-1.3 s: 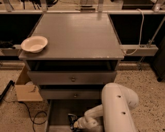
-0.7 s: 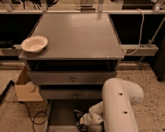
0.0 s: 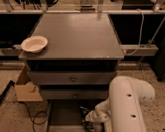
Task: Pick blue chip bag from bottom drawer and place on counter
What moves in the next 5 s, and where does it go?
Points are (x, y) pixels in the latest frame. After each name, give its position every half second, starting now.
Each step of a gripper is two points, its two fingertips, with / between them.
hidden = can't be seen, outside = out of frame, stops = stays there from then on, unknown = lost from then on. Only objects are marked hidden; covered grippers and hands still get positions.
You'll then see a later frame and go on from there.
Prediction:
blue chip bag: (87, 118) (91, 117) (95, 117) (100, 116) (108, 116) (117, 118) (120, 119) (121, 115) (124, 110) (129, 108) (133, 104)
robot gripper with yellow fingers: (86, 118)/(87, 117) (90, 118)/(91, 117) (94, 117)/(96, 116) (99, 117)/(101, 116) (106, 118)/(108, 117) (115, 120)/(117, 120) (118, 121)/(120, 120) (119, 117)/(121, 116) (122, 111)/(124, 111) (126, 110)/(128, 109) (130, 107)/(132, 106)

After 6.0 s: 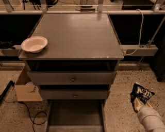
blue chip bag: (141, 96) (146, 92) (147, 90) (146, 83) (144, 76) (141, 69) (133, 59) (134, 53) (129, 46) (122, 38) (115, 30)
robot gripper with yellow fingers: (137, 98)/(139, 98) (141, 95)/(143, 95) (143, 93)/(145, 93) (141, 86)/(143, 86) (139, 80)/(141, 80) (135, 73)/(138, 73) (127, 63)/(130, 63) (128, 57)/(131, 57) (124, 50)/(127, 50) (118, 43)/(120, 42) (112, 35)/(114, 35)

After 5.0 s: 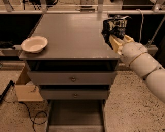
blue chip bag: (115, 30) (113, 27) (109, 22) (105, 16) (100, 13) (95, 13) (92, 21) (88, 22) (86, 21) (85, 17) (84, 13)
robot gripper with yellow fingers: (112, 35)/(114, 35) (110, 32)/(112, 31) (107, 27)/(109, 26) (103, 22)/(106, 21) (99, 19)/(102, 18) (95, 19)/(97, 18) (90, 24)/(92, 24) (86, 26)/(89, 26) (84, 25)/(87, 24) (83, 21)/(86, 20) (82, 18)/(85, 17)

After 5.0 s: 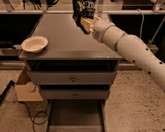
blue chip bag: (84, 13) (78, 16) (75, 21) (76, 26) (79, 30) (79, 31) (79, 31) (81, 32) (87, 37) stops
robot gripper with yellow fingers: (82, 18)/(85, 17) (76, 19)/(79, 18) (74, 24)/(77, 23) (75, 29)/(78, 28) (77, 33)/(80, 32) (77, 34)/(80, 32) (77, 34)/(80, 33) (74, 35)/(83, 32) (65, 38)/(90, 29) (66, 36)/(90, 28) (74, 31)/(95, 24)

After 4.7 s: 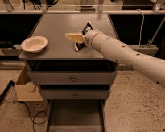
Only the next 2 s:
robot gripper with yellow fingers: (66, 36)/(90, 27) (78, 28)/(97, 22) (89, 25)/(103, 21) (100, 25)/(110, 22) (112, 30)/(119, 28)

